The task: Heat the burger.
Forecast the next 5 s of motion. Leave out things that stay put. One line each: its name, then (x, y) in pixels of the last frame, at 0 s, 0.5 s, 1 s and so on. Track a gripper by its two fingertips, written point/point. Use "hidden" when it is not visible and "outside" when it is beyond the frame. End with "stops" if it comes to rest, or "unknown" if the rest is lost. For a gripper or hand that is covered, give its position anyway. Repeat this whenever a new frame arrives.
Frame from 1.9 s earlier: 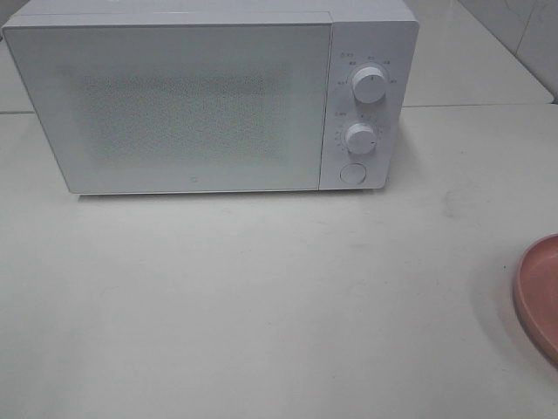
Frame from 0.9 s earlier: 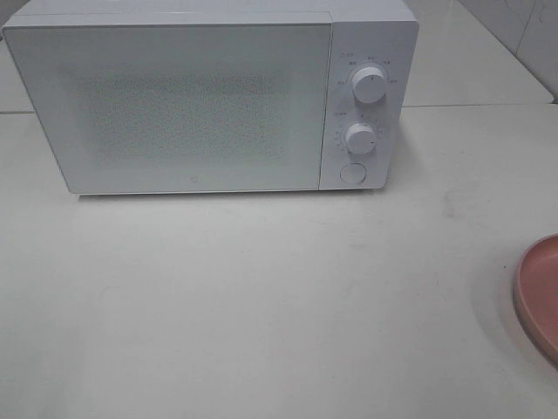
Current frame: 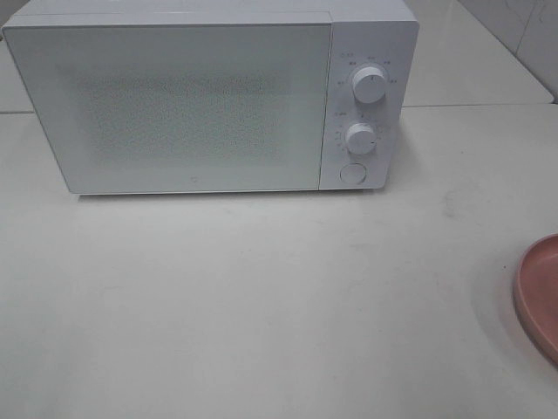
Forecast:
black robot gripper: outside outside outside (538, 121)/(545, 121) (500, 118)/(507, 118) (483, 143)/(490, 143) (440, 178)/(447, 178) (413, 210)/(420, 210) (405, 212)/(412, 213) stops

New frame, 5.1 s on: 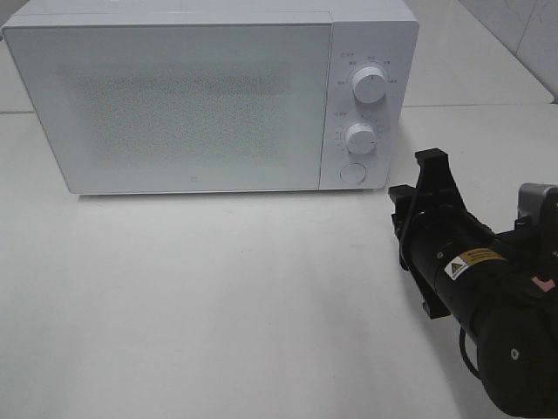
white microwave door: (180, 108) (180, 108) (180, 108) (180, 108) (180, 108) (180, 108) (180, 108) (180, 108) (179, 110) (153, 144) (114, 178)
black robot gripper: (407, 209)/(410, 216) (409, 210)/(409, 216) (410, 213)/(410, 219) (389, 210)/(389, 216) (378, 187)/(378, 192) (368, 184)/(368, 189) (361, 180)/(361, 186) (356, 175)/(356, 181) (351, 171)/(351, 176) stops

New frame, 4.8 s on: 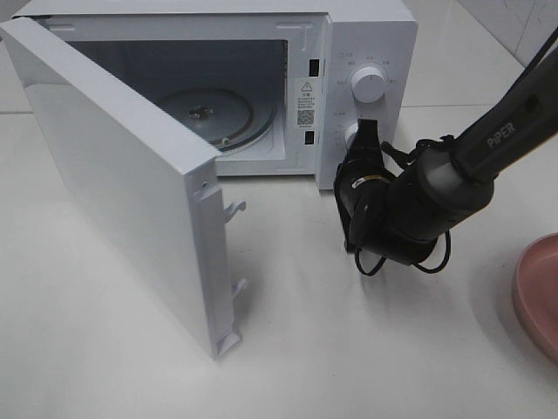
white microwave door: (124, 173) (99, 185) stops
black robot gripper: (348, 171)/(348, 176) (347, 171)/(347, 176) (348, 172)/(348, 177) (345, 175)/(345, 180) (355, 187)/(356, 193) (346, 204)/(349, 208) (340, 222)/(345, 225) (365, 267)/(389, 270) (439, 319)/(482, 316) (508, 297)/(550, 287) (536, 259)/(556, 253)

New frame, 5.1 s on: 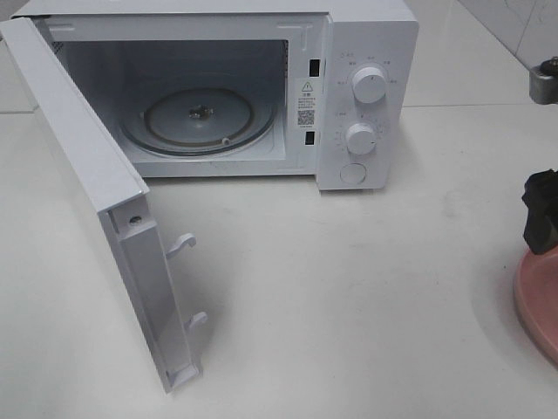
black robot gripper: (540, 253)/(556, 248) (514, 271)/(556, 267) (499, 294)/(556, 285) (488, 313)/(556, 300) (483, 325)/(553, 312) (491, 329)/(551, 317) (509, 326)/(538, 318) (528, 333)/(544, 322) (546, 333)/(556, 322) (554, 334)/(556, 323) (556, 329)/(556, 317)

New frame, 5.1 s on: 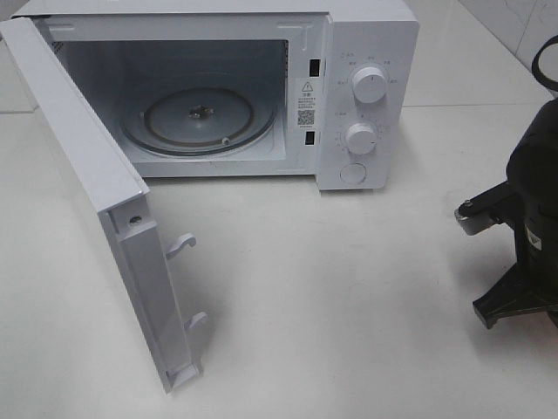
pink plate: hidden hidden hidden (556, 229) (536, 231) (498, 229) (454, 221) (412, 214) (371, 208) (339, 206) (329, 206)
burger: hidden hidden hidden hidden (537, 186) (502, 182) (450, 174) (396, 166) (343, 158) (308, 159) (296, 163)
black robot gripper: (556, 327)/(556, 316) (556, 314)/(556, 302) (556, 290)/(556, 276) (556, 274)/(556, 258) (537, 255)/(539, 238) (515, 232)/(518, 214) (486, 208)/(489, 189) (449, 195)/(451, 176) (412, 182)/(413, 164) (374, 183)/(373, 166) (363, 179)/(363, 163)

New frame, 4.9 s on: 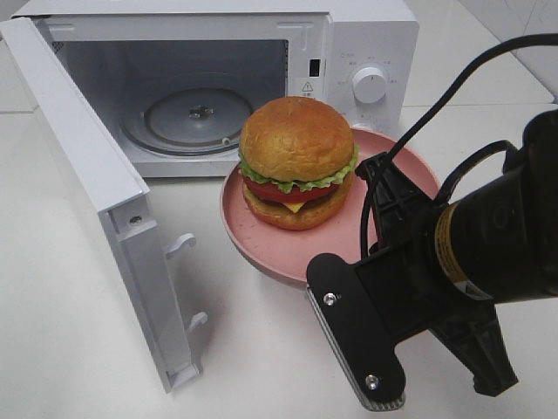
pink plate: (330, 206) (325, 204) (320, 203) (304, 193) (285, 181) (267, 176) (249, 172) (235, 165) (223, 158) (211, 150) (201, 143)
burger: (297, 163) (292, 164) (287, 165) (273, 156) (256, 144) (240, 140) (224, 139) (212, 133) (202, 126) (192, 118) (184, 113)
black robot gripper: (363, 181)/(362, 165) (366, 173)/(367, 157) (370, 165)/(372, 150) (358, 151)/(361, 137) (343, 137)/(346, 123) (322, 131)/(325, 119) (299, 129)/(302, 116) (282, 123)/(285, 111) (268, 117)/(271, 105) (254, 110)/(257, 99) (241, 104)/(244, 93)

